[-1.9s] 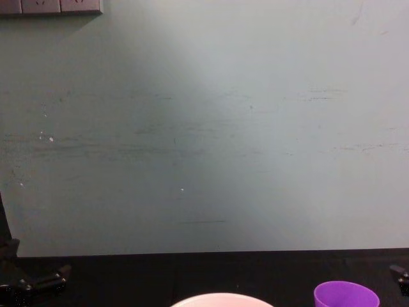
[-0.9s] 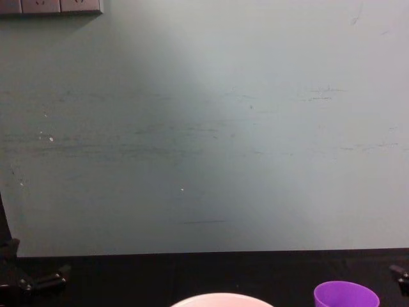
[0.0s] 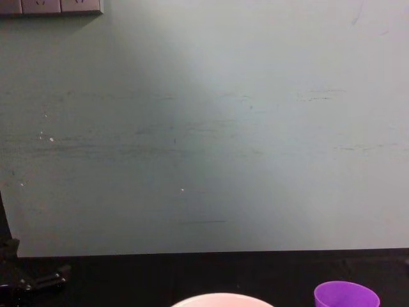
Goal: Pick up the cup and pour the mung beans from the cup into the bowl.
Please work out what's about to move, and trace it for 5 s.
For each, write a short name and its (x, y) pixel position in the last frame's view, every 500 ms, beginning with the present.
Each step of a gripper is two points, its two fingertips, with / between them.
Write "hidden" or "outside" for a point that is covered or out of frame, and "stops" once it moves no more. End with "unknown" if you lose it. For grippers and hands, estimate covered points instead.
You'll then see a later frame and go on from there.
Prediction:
purple plastic cup: (346, 299) (346, 299) (346, 299) (346, 299) (346, 299) (346, 299) (345, 299) (344, 299) (344, 299) (359, 261) (376, 181)
right gripper: (406, 262)/(408, 240) outside outside (344, 306)/(379, 298) (324, 306)/(362, 289) (312, 306)/(350, 285) (309, 306)/(344, 286) (310, 306)/(341, 287) (310, 306)/(339, 288) (323, 249)/(370, 231) (339, 160)/(394, 151)

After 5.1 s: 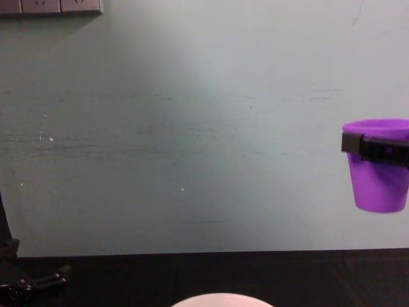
purple plastic cup: (380, 164) (378, 146) stops
right gripper: (343, 142)/(398, 134) (342, 123)/(396, 119) stops

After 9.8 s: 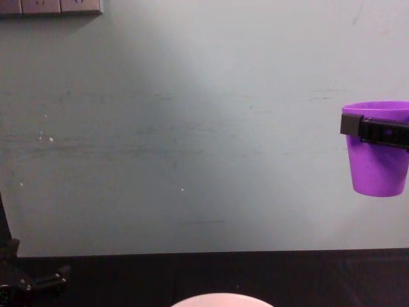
purple plastic cup: (378, 147) (378, 147) (378, 147) (378, 147) (378, 147) (378, 147) (373, 147) (368, 147) (355, 153) (317, 182) (302, 201)
right gripper: (342, 124)/(396, 120) (342, 124)/(396, 120) (342, 124)/(396, 120) (342, 124)/(396, 120) (342, 124)/(396, 120) (342, 124)/(396, 120) (338, 124)/(390, 120) (333, 123)/(383, 120) (320, 130)/(366, 126) (285, 168)/(318, 154) (274, 201)/(298, 172)

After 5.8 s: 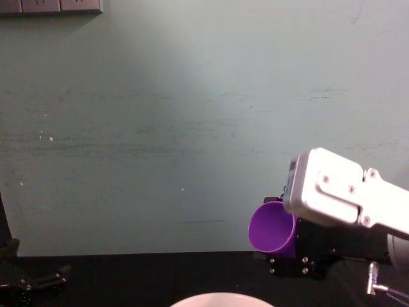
purple plastic cup: (277, 232) (276, 239) (275, 246) (274, 254) (274, 251) (275, 249) (276, 245) (278, 240) (287, 235) (320, 234) (345, 256)
mung beans: hidden hidden hidden (283, 263) (274, 269) (265, 276) (259, 280) hidden hidden hidden hidden
right gripper: (255, 255)/(265, 200) (256, 264)/(260, 208) (258, 274)/(255, 215) (259, 284)/(249, 223) (260, 283)/(244, 225) (261, 282)/(238, 227) (263, 280)/(235, 228) (266, 277)/(237, 225) (273, 270)/(250, 217) (295, 255)/(305, 199) (311, 253)/(341, 218)

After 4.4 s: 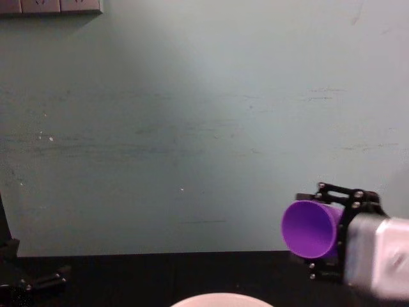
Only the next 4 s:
purple plastic cup: (313, 230) (346, 250) (341, 281) (336, 291) (331, 296) stops
right gripper: (291, 257)/(297, 196) (311, 248)/(339, 210) (311, 275)/(347, 252) (305, 287)/(339, 265) (301, 288)/(332, 264) (320, 255)/(353, 234) (378, 214)/(408, 199) outside (408, 219)/(408, 203)

